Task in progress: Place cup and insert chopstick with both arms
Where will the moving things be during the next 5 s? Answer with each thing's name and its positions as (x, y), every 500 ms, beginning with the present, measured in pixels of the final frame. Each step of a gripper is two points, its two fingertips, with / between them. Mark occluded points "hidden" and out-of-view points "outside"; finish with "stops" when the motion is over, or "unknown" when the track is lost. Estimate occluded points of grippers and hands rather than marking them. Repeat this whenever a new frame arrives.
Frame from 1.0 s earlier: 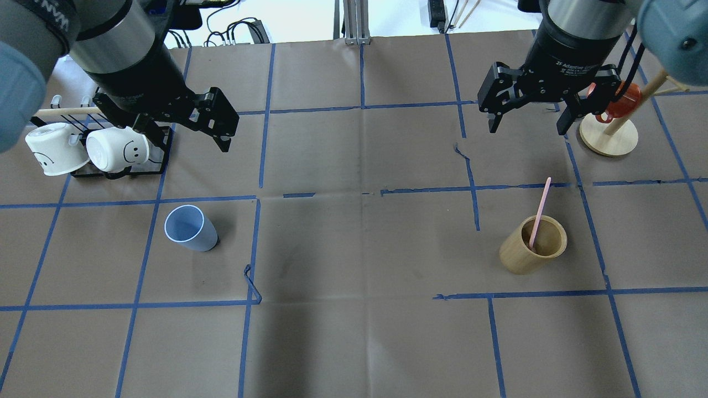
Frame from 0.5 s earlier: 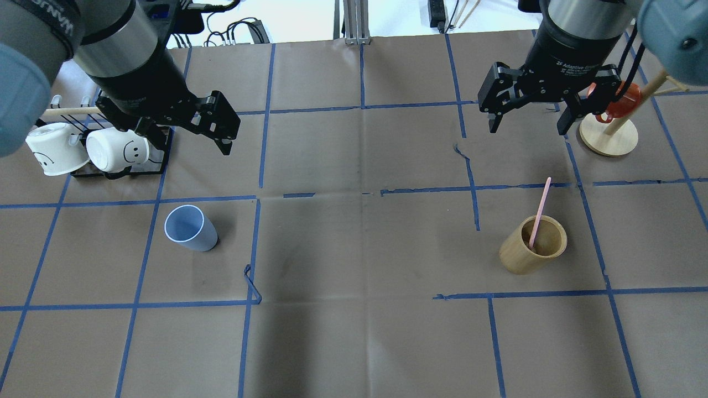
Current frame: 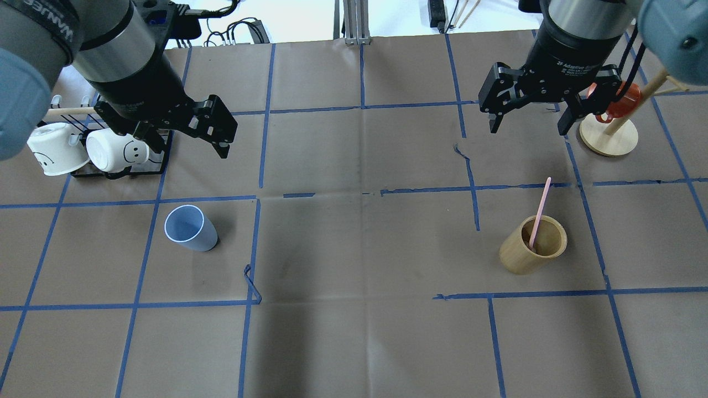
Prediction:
light blue cup: (191, 228) (191, 228) (191, 228) (191, 228) (191, 228) (192, 226) (220, 209) (301, 191) (354, 179) (359, 178) (361, 178)
pink chopstick: (538, 220) (538, 220) (538, 220) (538, 220) (538, 220) (538, 220) (540, 217) (558, 191) (566, 170) (552, 167) (532, 166)
robot's left gripper: (162, 150)/(222, 154) (155, 170)/(208, 171) (177, 203)/(222, 206) (187, 217)/(228, 220) (196, 226)/(216, 227) (205, 226)/(207, 226) (248, 199)/(250, 199) (335, 176)/(337, 175) (369, 168)/(370, 167) (366, 171)/(375, 167) (341, 159)/(373, 146)
robot's right gripper: (495, 129)/(557, 131) (505, 127)/(568, 130) (543, 133)/(604, 134) (536, 157)/(590, 158) (525, 186)/(576, 187) (533, 195)/(563, 196) (549, 188)/(552, 188) (572, 148)/(575, 148) (583, 113)/(588, 113) (570, 113)/(574, 113) (545, 113)/(549, 113)

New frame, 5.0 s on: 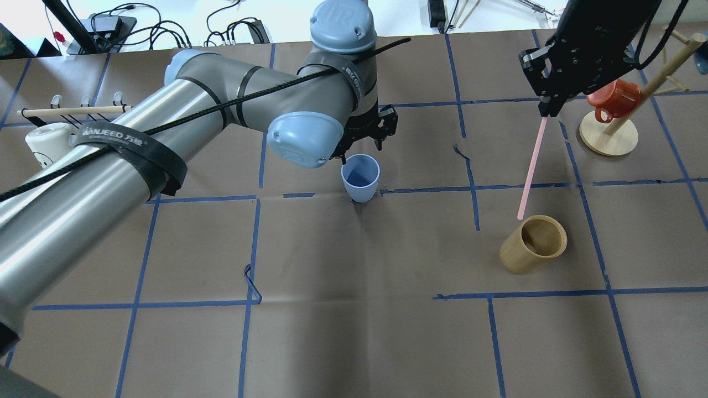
pink chopstick: (532, 166) (519, 164) (453, 139) (373, 117) (352, 134) (359, 148) stops
robot's left gripper: (342, 159)/(374, 147) (266, 139)/(306, 129) (190, 120)/(241, 117) (165, 119)/(224, 120) (164, 118)/(223, 117) (164, 121)/(224, 119) (164, 130)/(224, 129) stops
robot's right gripper: (546, 113)/(550, 113) (526, 111)/(530, 111) (461, 91)/(465, 92) (375, 70)/(378, 71) (349, 91)/(352, 91) (362, 112)/(365, 112) (361, 119)/(364, 119) (353, 116)/(371, 117) (373, 89)/(422, 93) (449, 100)/(507, 100) (487, 126)/(547, 129)

